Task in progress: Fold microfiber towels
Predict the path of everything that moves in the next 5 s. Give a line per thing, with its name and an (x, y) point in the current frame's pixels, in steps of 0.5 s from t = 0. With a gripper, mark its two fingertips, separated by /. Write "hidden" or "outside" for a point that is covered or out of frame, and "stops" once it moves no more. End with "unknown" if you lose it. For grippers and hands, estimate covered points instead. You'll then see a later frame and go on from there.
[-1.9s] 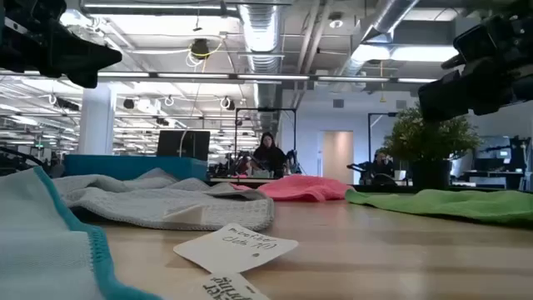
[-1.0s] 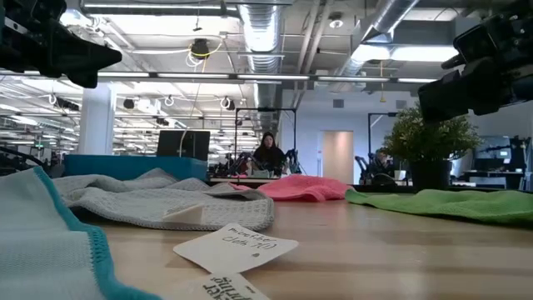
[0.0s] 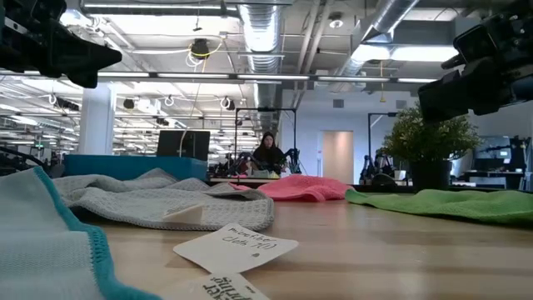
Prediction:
robot's left gripper: (121, 60)/(121, 60) (128, 54)/(128, 54) (138, 24)/(138, 24) (171, 2)/(171, 2) (189, 16)/(189, 16) stops
robot's right gripper: (422, 98)/(418, 100) (422, 98)/(418, 100) (410, 65)/(407, 66) (383, 10)/(381, 12) (392, 16)/(390, 19) (388, 24)/(386, 27) (401, 83)/(401, 83) (466, 119)/(468, 120) (464, 131)/(476, 133) (462, 161)/(481, 160) (462, 185)/(478, 182)

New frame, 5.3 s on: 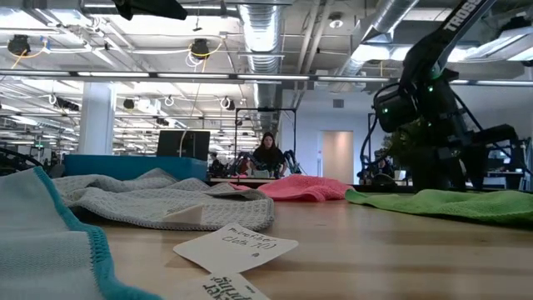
green microfiber towel: (454, 205) (452, 203) (447, 202) (445, 204) (445, 204) (445, 204) (445, 204) (443, 204) (436, 201) (430, 197) (428, 197)
robot's left gripper: (188, 18)/(188, 18) (188, 17)/(188, 17) (188, 17)/(188, 17) (189, 16)/(189, 16) (189, 15)/(189, 15) (189, 15)/(189, 15) (190, 13)/(190, 13) (192, 14)/(192, 14) (206, 67)/(206, 67) (250, 117)/(253, 112) (295, 153)/(299, 151)
robot's right gripper: (464, 196)/(480, 191) (455, 203)/(468, 200) (444, 207)/(456, 206) (417, 176)/(430, 177) (422, 195)/(436, 194) (428, 205)/(440, 202) (431, 205)/(432, 204) (430, 203)/(430, 203) (399, 170)/(399, 170) (391, 163)/(392, 163) (385, 162)/(386, 162)

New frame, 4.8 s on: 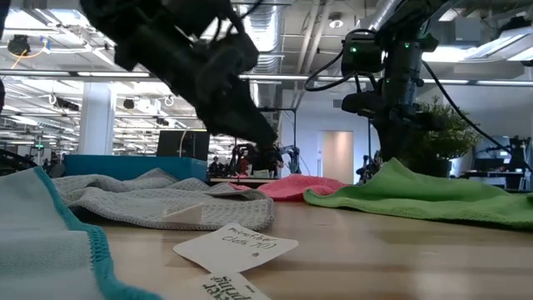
green microfiber towel: (428, 197) (428, 197) (428, 197) (428, 197) (428, 197) (422, 194) (402, 175) (372, 147) (340, 117) (316, 92) (318, 97)
robot's left gripper: (274, 147)/(278, 144) (317, 168)/(322, 169) (304, 187)/(311, 188) (302, 194)/(310, 196) (308, 205)/(314, 206) (310, 180)/(310, 180) (296, 100)/(296, 100) (279, 33)/(279, 33) outside outside outside
robot's right gripper: (385, 162)/(386, 162) (385, 162)/(386, 162) (385, 162)/(385, 162) (384, 162)/(385, 162) (384, 162)/(385, 162) (393, 160)/(394, 160) (396, 119)/(396, 119) (392, 77)/(392, 77) (370, 39)/(370, 39) (378, 24)/(378, 24) (406, 34)/(406, 34)

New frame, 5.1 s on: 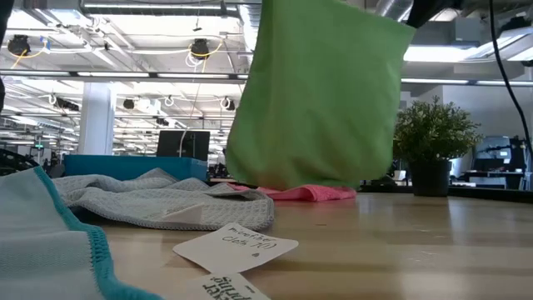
green microfiber towel: (319, 97) (316, 102) (334, 93) (339, 95) (349, 104) (345, 123) (331, 145) (321, 166) (320, 179) (312, 192) (321, 196)
robot's left gripper: outside outside outside outside outside (173, 19)/(173, 19) (179, 72)/(179, 72) (204, 106)/(204, 106) (208, 127)/(208, 127) (211, 127)/(217, 127) (207, 115)/(218, 111)
robot's right gripper: (409, 32)/(409, 32) (411, 27)/(411, 27) (418, 9)/(418, 9) (440, 7)/(440, 7) (502, 22)/(502, 22) (515, 74)/(515, 74) (442, 102)/(442, 102) (411, 129)/(411, 129) (410, 132)/(411, 131) (401, 134)/(405, 131) (429, 132)/(423, 130)

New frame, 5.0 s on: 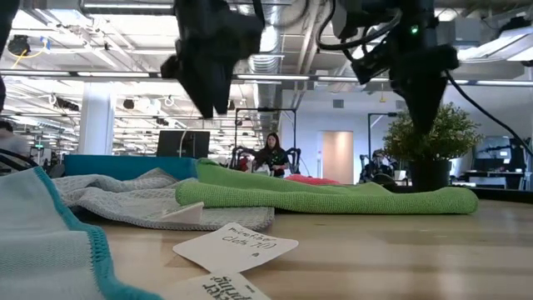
green microfiber towel: (321, 196) (321, 196) (321, 196) (321, 196) (318, 194) (302, 186) (287, 179) (272, 171) (262, 169) (259, 170) (260, 179)
robot's left gripper: (207, 115)/(218, 111) (200, 32)/(210, 19) (196, 22)/(204, 7) (198, 21)/(206, 7) (197, 21)/(206, 7) (197, 21)/(206, 7) (197, 22)/(205, 7) (195, 22)/(204, 8) (196, 22)/(206, 7) (193, 22)/(203, 7) (191, 22)/(201, 6)
robot's right gripper: (429, 132)/(423, 130) (470, 130)/(438, 135) (471, 185)/(445, 184) (474, 213)/(450, 208) (455, 204)/(453, 203) (380, 151)/(380, 151) (307, 120)/(307, 120) (274, 110)/(273, 110) (251, 97)/(250, 97) (250, 111)/(246, 109) (247, 106)/(237, 99)

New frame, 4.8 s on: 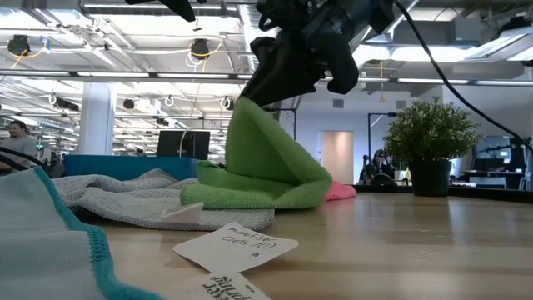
green microfiber towel: (260, 171) (260, 193) (260, 193) (260, 193) (260, 193) (260, 193) (260, 194) (261, 194) (258, 192) (251, 192) (248, 193)
robot's left gripper: (192, 22)/(201, 6) (182, 26)/(191, 11) (193, 60)/(190, 48) (208, 97)/(198, 87) (205, 140)/(213, 127) (217, 165)/(231, 150) (209, 195)/(224, 183) (210, 192)/(220, 182) (207, 174)/(207, 174) (184, 176)/(185, 175) (179, 182)/(193, 168)
robot's right gripper: (248, 106)/(239, 102) (266, 89)/(258, 89) (331, 76)/(321, 84) (341, 54)/(336, 67) (334, 47)/(329, 61) stops

